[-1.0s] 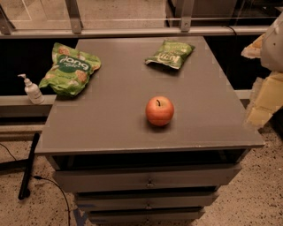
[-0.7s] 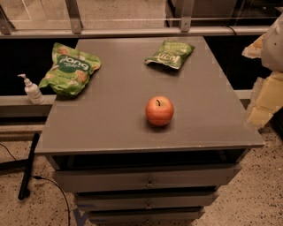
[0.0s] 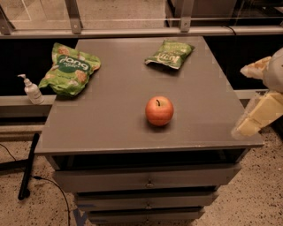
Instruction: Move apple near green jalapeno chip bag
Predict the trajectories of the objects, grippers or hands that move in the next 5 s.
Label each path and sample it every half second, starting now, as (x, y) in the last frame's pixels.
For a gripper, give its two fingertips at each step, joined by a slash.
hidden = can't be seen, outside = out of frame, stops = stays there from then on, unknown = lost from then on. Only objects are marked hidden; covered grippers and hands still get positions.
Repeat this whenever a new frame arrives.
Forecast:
red apple: (160, 111) (160, 111) (160, 111) (160, 111) (160, 111) (159, 111) (158, 110) (162, 108) (172, 101) (174, 98) (182, 90)
robot gripper: (235, 135)/(241, 71) (209, 134)/(224, 80) (187, 134)/(205, 85) (170, 137)/(190, 89) (161, 137)/(182, 90) (155, 129)/(173, 95) (154, 122)/(167, 100) (158, 120)/(171, 97) (168, 113)/(180, 90) (170, 111)/(182, 87) (177, 102)/(190, 79)

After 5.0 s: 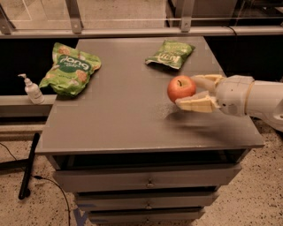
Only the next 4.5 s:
red apple: (182, 90) (203, 65) (210, 54) (209, 49) (203, 52) (199, 56) (199, 58) stops
robot gripper: (177, 102)/(190, 79) (197, 78)/(212, 55) (204, 65)/(219, 44) (204, 59)/(218, 41) (198, 61)/(211, 44) (195, 64)/(207, 48) (195, 66)/(207, 51) (196, 67)/(208, 52) (195, 68)/(208, 54) (192, 79)/(220, 52)

